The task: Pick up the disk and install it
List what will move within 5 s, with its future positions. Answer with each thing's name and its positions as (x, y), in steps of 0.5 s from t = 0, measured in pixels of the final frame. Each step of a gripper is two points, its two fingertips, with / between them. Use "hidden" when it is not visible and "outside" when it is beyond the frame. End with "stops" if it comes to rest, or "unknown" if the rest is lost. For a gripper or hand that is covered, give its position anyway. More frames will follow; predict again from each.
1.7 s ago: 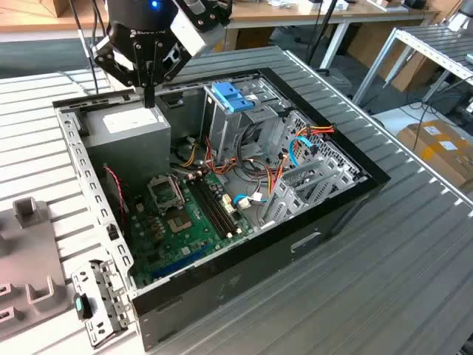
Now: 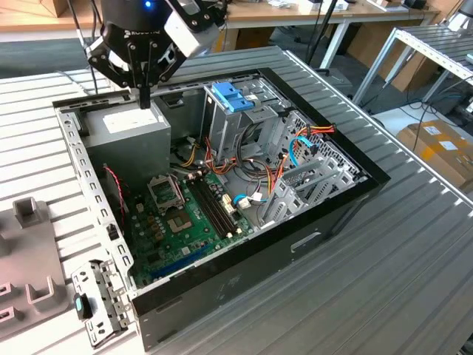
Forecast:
gripper: (147, 108)/(147, 108) (145, 108)/(145, 109) (145, 108)/(145, 109) (145, 109)/(145, 109) (142, 109)/(142, 109) (139, 110)/(138, 110) (134, 111)/(134, 111) (128, 112)/(128, 112) (119, 114)/(118, 115) (108, 117)/(108, 117) (97, 119)/(97, 119)

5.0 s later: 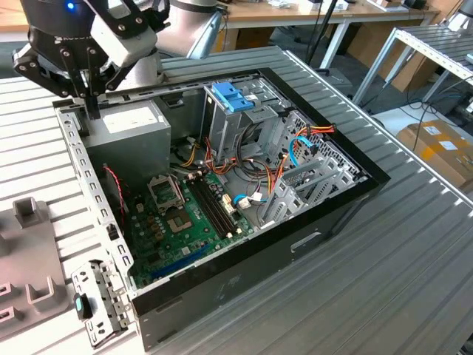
gripper: (97, 119)/(97, 119) (84, 122)/(83, 122) (71, 125)/(70, 125) (52, 130)/(52, 130) (32, 134)/(31, 134) (12, 139)/(12, 139) outside outside outside outside outside

